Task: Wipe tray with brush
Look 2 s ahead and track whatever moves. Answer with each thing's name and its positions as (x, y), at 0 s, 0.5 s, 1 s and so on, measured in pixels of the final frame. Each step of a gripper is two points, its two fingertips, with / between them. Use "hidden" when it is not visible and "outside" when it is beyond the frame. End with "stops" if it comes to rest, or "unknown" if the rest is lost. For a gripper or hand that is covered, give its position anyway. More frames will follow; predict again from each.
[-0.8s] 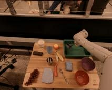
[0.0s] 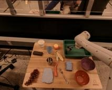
dark dish brush: (71, 47) (74, 47) (73, 46) stops
robot's right gripper: (77, 47)/(78, 44) (79, 46)/(81, 44) (79, 45)/(80, 42) (78, 47)/(81, 41) (77, 48)/(81, 39)

